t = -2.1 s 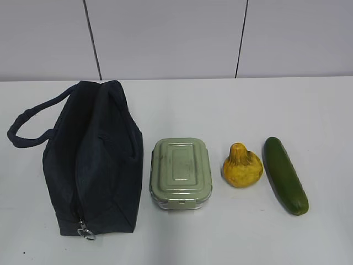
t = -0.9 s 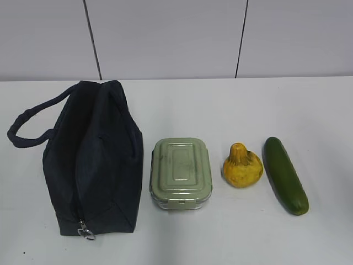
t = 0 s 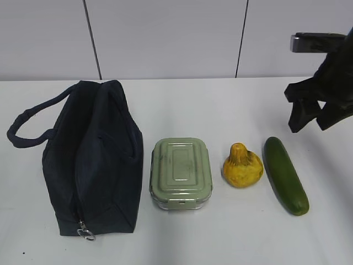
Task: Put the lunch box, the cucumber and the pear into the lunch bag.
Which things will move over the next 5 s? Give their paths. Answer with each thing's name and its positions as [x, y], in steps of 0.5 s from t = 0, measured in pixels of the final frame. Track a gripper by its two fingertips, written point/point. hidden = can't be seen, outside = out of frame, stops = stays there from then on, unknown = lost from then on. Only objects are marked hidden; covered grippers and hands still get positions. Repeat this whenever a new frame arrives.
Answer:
green cucumber: [286, 176] [286, 176] [288, 177] [291, 163] [277, 125] [249, 84] [199, 85] [157, 88] [110, 70] [76, 84] [93, 116]
robot's left gripper: outside outside outside outside outside outside [3, 139]/[19, 129] [39, 153]/[54, 143] [61, 157]/[62, 157] [65, 150]/[65, 150] [65, 150]/[65, 150]
robot's right gripper: [293, 128]/[318, 126] [267, 146]/[292, 145] [264, 162]/[288, 161] [267, 162]/[285, 161] [262, 103]/[281, 102] [231, 53]/[248, 59] [178, 57]/[196, 64] [122, 58]/[143, 68] [97, 31]/[117, 46] [36, 30]/[59, 46] [78, 92]/[98, 97]

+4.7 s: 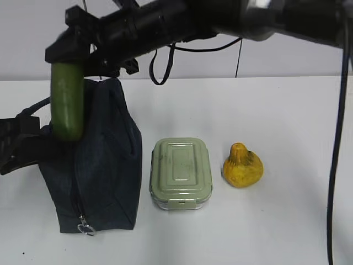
green cucumber: [67, 96] [106, 126] hidden hidden hidden hidden hidden hidden hidden hidden hidden
yellow pear: [243, 167] [243, 167] [243, 167] [243, 167] [243, 167] [243, 167] [243, 167] [243, 166] [229, 139] [196, 94] [121, 77]
robot's right gripper: [48, 55]/[69, 67] [84, 99]/[105, 103] [79, 84]/[106, 91] [142, 60]/[168, 58] [194, 47]/[223, 38] [229, 127]/[257, 114] [226, 156]/[252, 143] [230, 160]/[246, 150] [232, 153]/[243, 146] [194, 84]/[206, 80] [111, 43]/[125, 45]

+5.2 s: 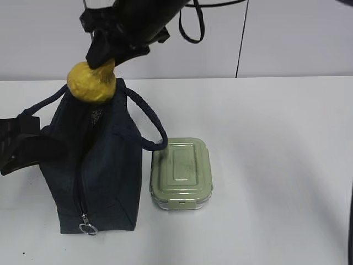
yellow pear: [92, 81] [106, 137] hidden hidden hidden hidden hidden hidden hidden hidden hidden
robot's right gripper: [94, 58]/[108, 59] [92, 86]/[112, 86] [120, 60]/[144, 57] [178, 40]/[200, 41] [225, 85]/[245, 89] [211, 127]/[227, 137] [206, 163]/[219, 175] [205, 154]/[221, 166] [189, 155]/[208, 164] [187, 167]/[205, 177] [187, 165]/[198, 172]

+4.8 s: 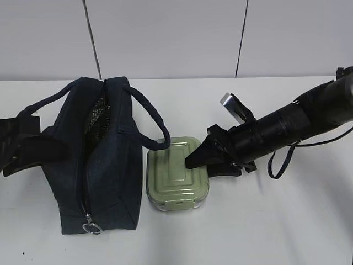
yellow pear: hidden hidden hidden hidden hidden hidden [115, 162] hidden [122, 153] hidden hidden
green-lidded lunch box: [178, 173] [184, 167] [201, 143] [208, 93] [160, 48] [109, 63] [113, 105] [124, 132] [115, 149] [110, 154] [109, 153]
dark blue lunch bag: [93, 156] [93, 156] [94, 156] [94, 156] [94, 156] [94, 157] [99, 156] [105, 155] [105, 154] [100, 155] [97, 155]
robot's right gripper: [188, 167]/[200, 174] [187, 160]/[197, 166] [215, 139]/[223, 147] [219, 92]/[227, 101] [192, 25]/[199, 39] [94, 39]/[107, 55] [120, 91]/[134, 96] [143, 117]/[158, 119] [104, 125]/[126, 129] [103, 89]/[127, 93] [121, 80]/[146, 80]

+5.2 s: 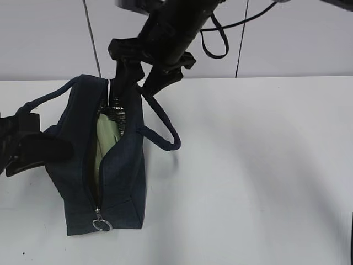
green-lidded lunch box: [109, 153] [111, 153] [140, 128] [169, 124] [175, 147] [180, 152] stops
dark blue lunch bag: [97, 155] [100, 154] [134, 122] [166, 115] [173, 139] [178, 144] stops
robot's left gripper: [72, 151]/[72, 151] [72, 150]/[72, 150] [86, 113]/[86, 113] [134, 110]/[134, 110] [142, 130]/[142, 130] [142, 129]/[146, 127] [139, 144]/[155, 134] [140, 151]/[156, 147] [146, 148]/[161, 149] [149, 149]/[152, 149] [149, 148]/[150, 148]
robot's right gripper: [116, 91]/[142, 92] [136, 112]/[138, 111] [163, 91]/[164, 91] [201, 70]/[201, 70] [205, 96]/[205, 96] [193, 103]/[208, 93] [192, 104]/[211, 91] [192, 104]/[211, 91] [192, 104]/[211, 91] [196, 102]/[214, 89] [203, 70]/[223, 58]

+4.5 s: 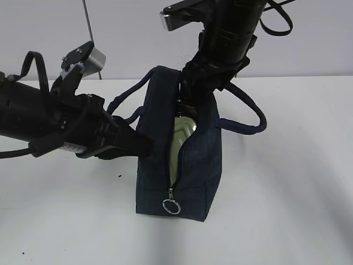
robot's left gripper: [149, 149]/[152, 149] [149, 148]/[150, 148] [149, 148]/[150, 148] [149, 148]/[150, 148] [149, 148]/[150, 148] [150, 146]/[150, 146] [151, 145]/[151, 145] [152, 145]/[152, 145] [152, 145]/[152, 145] [153, 141]/[154, 141] [155, 138]/[155, 138]
robot's right gripper: [196, 103]/[214, 90] [202, 72]/[222, 59] [248, 43]/[269, 41] [266, 84]/[280, 88] [251, 129]/[261, 133] [242, 178]/[248, 172] [237, 199]/[242, 188] [227, 225]/[232, 206] [191, 253]/[193, 231] [181, 224]/[185, 206] [180, 212]/[184, 196]

